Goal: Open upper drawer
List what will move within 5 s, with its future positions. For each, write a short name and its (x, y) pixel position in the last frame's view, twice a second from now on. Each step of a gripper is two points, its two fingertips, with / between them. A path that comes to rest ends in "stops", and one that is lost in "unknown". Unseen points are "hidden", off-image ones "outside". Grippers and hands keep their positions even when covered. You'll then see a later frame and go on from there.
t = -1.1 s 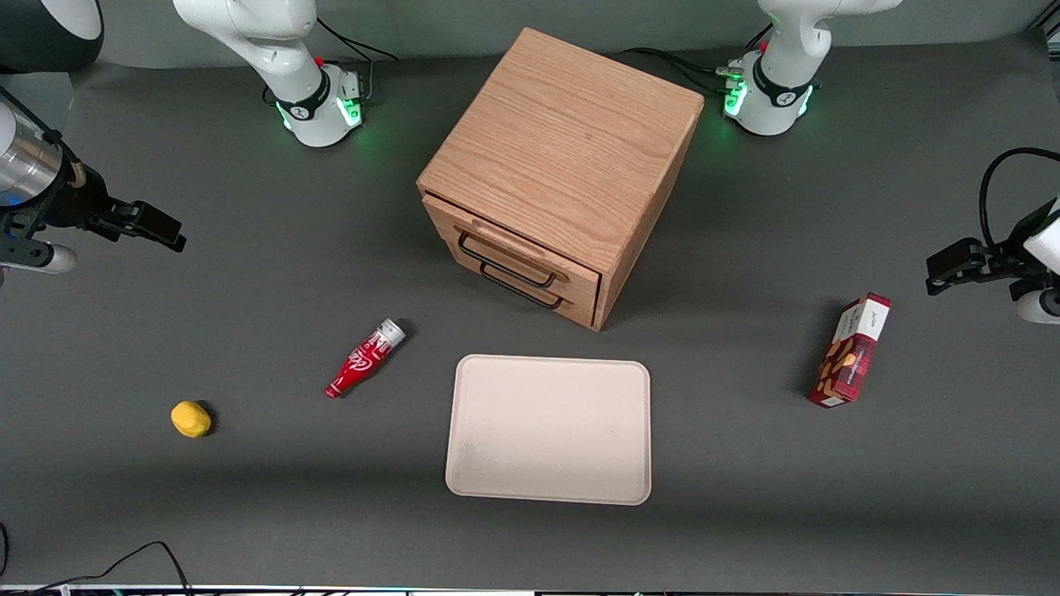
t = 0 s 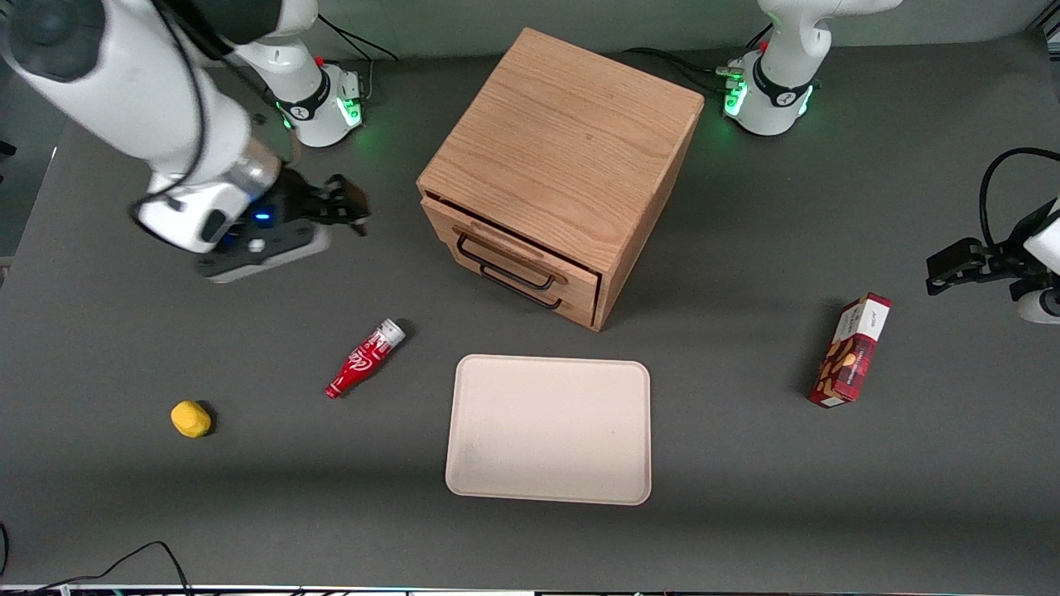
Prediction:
wooden upper drawer with black handle: (548, 190) (547, 192) (547, 192) (547, 192) (545, 194) (536, 211) (508, 258) (491, 286) (475, 310) stops
gripper: (301, 251)/(363, 229) (419, 242)/(467, 199) (438, 276)/(472, 226) (460, 299)/(490, 250) (470, 313)/(497, 267) (450, 336)/(478, 290) (412, 382)/(444, 336) (379, 414)/(416, 369) (354, 434)/(393, 390) (357, 434)/(397, 389) (286, 427)/(335, 379)

